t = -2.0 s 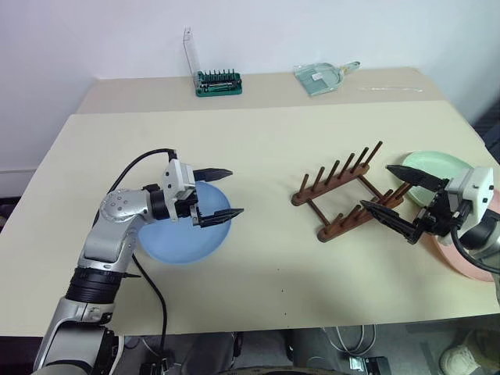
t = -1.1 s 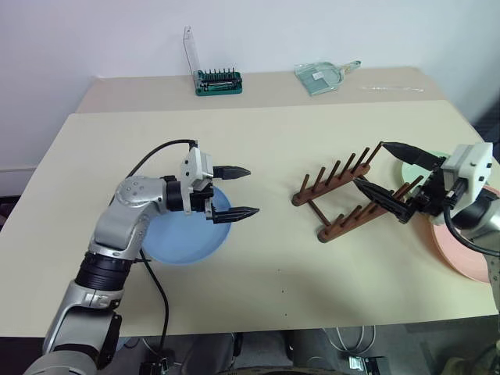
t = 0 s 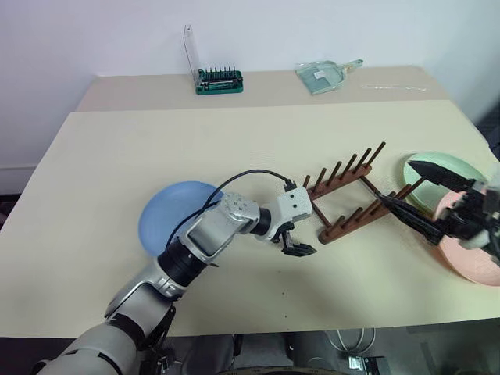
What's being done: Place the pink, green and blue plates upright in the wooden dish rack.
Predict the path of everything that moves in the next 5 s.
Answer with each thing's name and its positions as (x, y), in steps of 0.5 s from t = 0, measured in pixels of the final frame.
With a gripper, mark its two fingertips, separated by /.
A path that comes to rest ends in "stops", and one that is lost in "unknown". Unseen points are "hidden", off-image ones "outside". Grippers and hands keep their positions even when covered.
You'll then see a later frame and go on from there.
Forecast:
wooden dish rack: (351, 195) (351, 195) (357, 194) (347, 179) (334, 168) (344, 177) (348, 180) (348, 180) (348, 180) (346, 175) (344, 167)
left gripper: (312, 213)/(316, 251) (325, 217)/(334, 252) (333, 221)/(340, 243) (321, 207)/(326, 222) (304, 189)/(308, 207) (305, 186)/(308, 212) (294, 176)/(297, 208) (293, 185)/(294, 196) (319, 233)/(320, 238) (319, 217)/(321, 224) (312, 186)/(316, 198)
right gripper: (408, 162)/(377, 195) (438, 216)/(414, 252) (441, 209)/(414, 246) (438, 203)/(410, 240) (430, 199)/(403, 236) (422, 197)/(395, 234) (411, 193)/(386, 230) (387, 212)/(378, 225) (378, 221)/(376, 225) (370, 210)/(368, 213) (360, 195)/(358, 198)

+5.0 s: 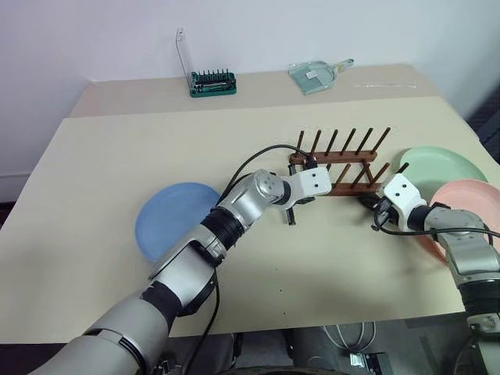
pink plate: (478, 232) (478, 232) (478, 232) (478, 232) (478, 232) (477, 229) (495, 193) (473, 74) (434, 92) (418, 115) (402, 129)
green plate: (445, 183) (445, 183) (445, 183) (445, 183) (445, 183) (445, 183) (445, 183) (444, 182) (439, 178) stops
left gripper: (312, 186)/(316, 198) (308, 181)/(312, 194) (307, 169)/(317, 199) (297, 146)/(303, 183) (291, 141)/(288, 187) (290, 145)/(287, 191) (288, 145)/(286, 190) (281, 132)/(288, 174) (274, 137)/(282, 180) stops
right gripper: (360, 195)/(358, 198) (358, 191)/(356, 195) (389, 172)/(374, 190) (452, 198)/(418, 221) (463, 233)/(427, 253) (443, 248)/(436, 254) (474, 215)/(465, 219) (490, 77)/(485, 78) (466, 85)/(461, 86) (446, 107)/(441, 108) (433, 113)/(426, 114)

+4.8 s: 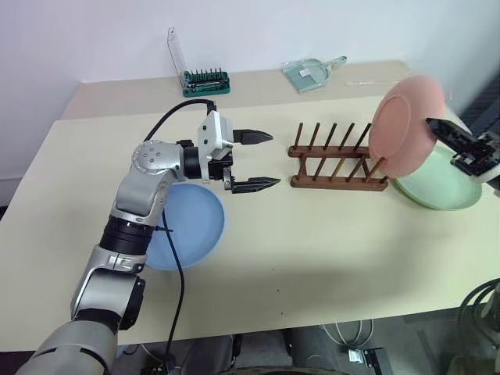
pink plate: (407, 126) (395, 134) stops
green plate: (436, 177) (436, 177) (436, 177) (436, 177) (443, 178) hidden (447, 12) (370, 83) (371, 95) (370, 109) (362, 125)
right gripper: (430, 118)/(426, 120) (437, 105)/(427, 106) (437, 141)/(419, 150) (437, 177)/(411, 193) (430, 190)/(415, 198) outside (497, 0)/(492, 0) (398, 69)/(393, 70) (395, 81)/(390, 83) (391, 96)/(386, 98) (391, 102)/(384, 103)

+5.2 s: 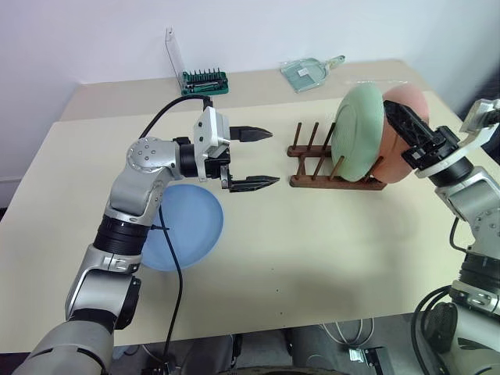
blue plate: (175, 227) (175, 227) (175, 227) (175, 227) (171, 228) (173, 232) (198, 122) (255, 51) (287, 52) (291, 45) (298, 41)
left gripper: (273, 134)/(280, 179) (272, 135)/(279, 178) (161, 138)/(180, 159) (141, 207)/(136, 209) (145, 225)/(141, 223) (145, 219)/(141, 219) (162, 132)/(158, 135) (216, 82)/(212, 85) (244, 88)/(239, 85) (240, 72)/(235, 69) (247, 61)/(237, 61)
right gripper: (393, 102)/(384, 102) (420, 63)/(401, 74) (348, 139)/(341, 186) (328, 141)/(323, 185) (334, 143)/(327, 184) (336, 142)/(328, 182) (338, 88)/(313, 141) (291, 73)/(279, 132) (294, 76)/(297, 118) (305, 101)/(312, 108) (307, 99)/(312, 106)

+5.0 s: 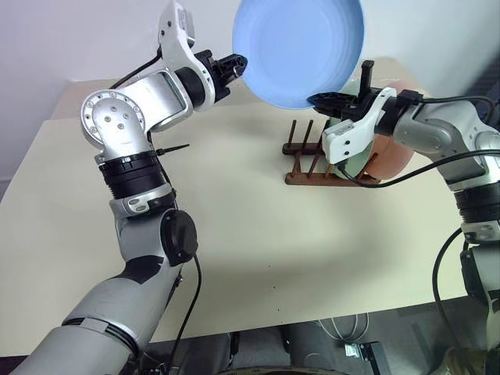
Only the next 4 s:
blue plate: (298, 41) (328, 13) (370, 0) hidden (341, 52) (335, 70) (328, 88) (323, 113) (318, 137)
left gripper: (247, 61)/(237, 61) (246, 70)/(215, 66) (225, 87)/(197, 72) (236, 89)/(212, 68) (228, 112)/(211, 76) (229, 119)/(214, 80) (231, 126)/(216, 84) stops
right gripper: (307, 99)/(312, 106) (328, 75)/(333, 82) (348, 32)/(348, 39) (371, 9)/(366, 9) (353, 47)/(348, 49) (346, 65)/(341, 67) (339, 84)/(334, 85) (333, 97)/(329, 98) (328, 106)/(323, 107)

